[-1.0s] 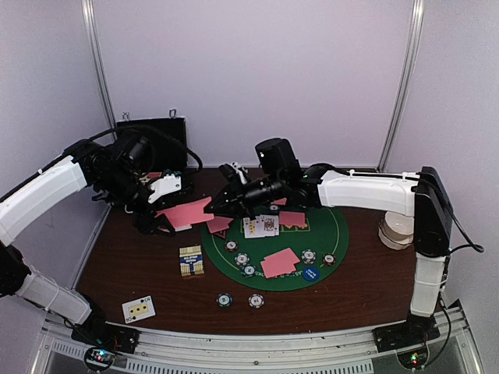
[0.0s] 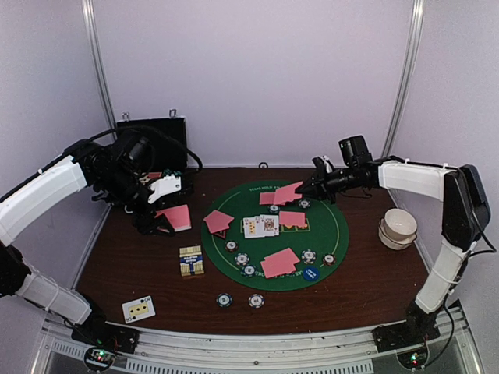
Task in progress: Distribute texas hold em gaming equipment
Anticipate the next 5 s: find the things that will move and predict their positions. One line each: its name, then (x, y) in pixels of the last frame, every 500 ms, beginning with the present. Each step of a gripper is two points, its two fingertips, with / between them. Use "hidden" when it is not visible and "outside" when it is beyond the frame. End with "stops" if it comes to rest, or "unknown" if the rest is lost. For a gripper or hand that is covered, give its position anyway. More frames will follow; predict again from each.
red-backed playing card: (288, 193) (290, 220) (291, 224) (293, 228) stops
deck of red-backed cards: (172, 219) (172, 219) (172, 219) (172, 219) (172, 219) (157, 221) (147, 237) (148, 246) (155, 255) (162, 263) (163, 263)
robot's left gripper: (172, 214)/(174, 234) (172, 214)/(174, 234) (172, 214)/(173, 233) (172, 214)/(173, 233) (172, 214)/(173, 233) (159, 213)/(162, 230) (144, 233)/(148, 248) (146, 239)/(151, 254) (151, 249)/(155, 263) (159, 254)/(164, 271) (158, 238)/(165, 260)
robot's right gripper: (295, 193)/(295, 193) (296, 217)/(296, 217) (297, 221)/(297, 221) (302, 227)/(306, 229) (302, 227)/(315, 231) (298, 208)/(323, 212) (301, 213)/(328, 217) (308, 223)/(335, 227) (311, 223)/(339, 227) (312, 222)/(340, 227) (321, 218)/(350, 220)

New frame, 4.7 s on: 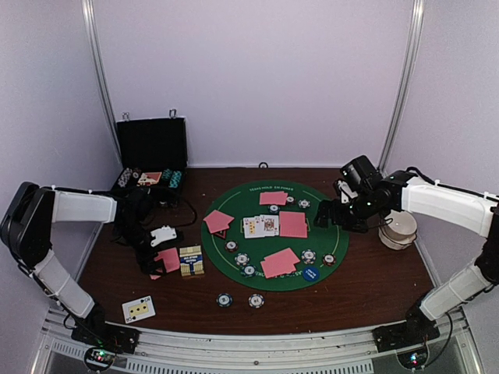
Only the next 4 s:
robot's left gripper: (160, 252)/(165, 274) (152, 209)/(162, 231) (129, 207)/(151, 219) (132, 219)/(154, 228) (132, 220)/(154, 229) (129, 211)/(152, 218) stops
robot's right gripper: (314, 223)/(343, 227) (333, 201)/(363, 204) (373, 203)/(404, 204) (392, 205)/(421, 210) (384, 208)/(412, 212) (374, 201)/(401, 202) (373, 200)/(400, 201) (370, 203)/(397, 202) (370, 202)/(396, 201)

